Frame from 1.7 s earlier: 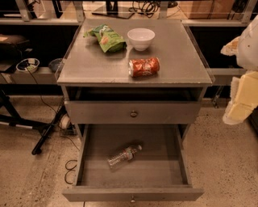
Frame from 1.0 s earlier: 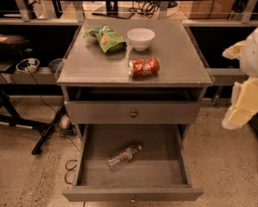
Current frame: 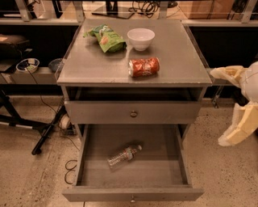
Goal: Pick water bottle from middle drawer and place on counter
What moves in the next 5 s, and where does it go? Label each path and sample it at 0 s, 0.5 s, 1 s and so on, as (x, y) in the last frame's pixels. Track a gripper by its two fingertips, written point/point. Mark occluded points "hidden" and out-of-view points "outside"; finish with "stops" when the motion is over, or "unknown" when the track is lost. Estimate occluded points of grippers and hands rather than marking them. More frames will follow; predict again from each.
robot gripper with yellow fingers: (211, 72)/(221, 143) (205, 84)/(214, 150) (199, 95)/(208, 158) (193, 103)/(202, 162) (189, 106)/(195, 162) (184, 108)/(189, 161) (178, 110)/(182, 160) (169, 110)/(170, 158) (164, 114)/(162, 160) (165, 120)/(161, 165) (166, 126)/(159, 170)

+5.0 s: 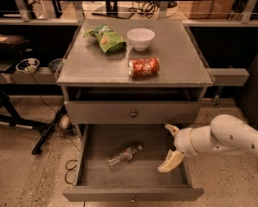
robot gripper with yellow fingers: (166, 126)/(159, 170) (162, 129)/(156, 170) (158, 133)/(154, 171) (157, 132)/(151, 170) (155, 132)/(149, 169) (151, 131)/(144, 168) (147, 131)/(139, 166) (143, 131)/(134, 165) (137, 132)/(131, 167) (133, 132)/(127, 167) (131, 133)/(125, 168)

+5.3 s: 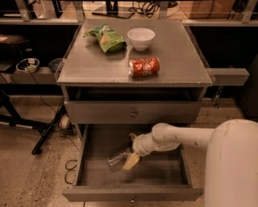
clear plastic water bottle: (124, 156) (124, 156) (124, 156) (124, 156) (124, 156) (120, 156) (119, 156) (118, 159) (119, 159) (122, 157) (125, 154)
robot gripper with yellow fingers: (130, 134)/(124, 169) (134, 137)/(126, 170) (134, 138)/(125, 170) (131, 139)/(123, 170) (131, 139)/(123, 170) (126, 145)/(121, 164) (125, 148)/(121, 161) (124, 151)/(120, 164) (125, 151)/(122, 164) (129, 150)/(125, 163) (135, 148)/(130, 161)

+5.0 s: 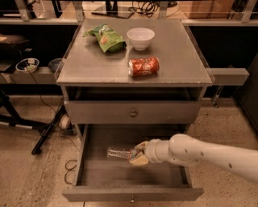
clear plastic water bottle: (125, 154) (126, 153) (126, 150) (124, 141) (123, 131) (122, 121) (123, 108) (127, 96) (130, 89) (128, 87) (133, 81)
robot gripper with yellow fingers: (135, 148)/(130, 161) (136, 146)/(131, 162) (136, 143)/(131, 159) (135, 132)/(129, 150) (135, 122)/(129, 141) (134, 111)/(130, 132) (136, 98)/(130, 119) (139, 86)/(133, 106) (141, 80)/(136, 99) (140, 77)/(135, 97) (145, 71)/(140, 91)

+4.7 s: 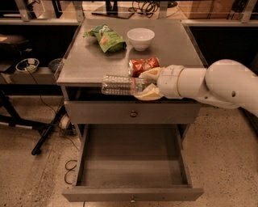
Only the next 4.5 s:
clear plastic water bottle: (127, 86) (136, 79) (144, 72) (152, 66) (160, 61) (163, 61) (164, 61) (164, 60) stops
red soda can: (144, 67) (144, 67) (144, 67) (144, 67) (145, 66) (147, 58) (147, 55) (146, 54) (147, 52) (147, 51)
robot gripper with yellow fingers: (139, 76)/(134, 96) (148, 69)/(142, 89) (156, 61)/(151, 82) (164, 55)/(158, 76) (172, 52)/(166, 72) (174, 52)/(169, 70) (174, 51)/(169, 70) (175, 49)/(169, 69) (177, 42)/(168, 67) (178, 38)/(168, 65)

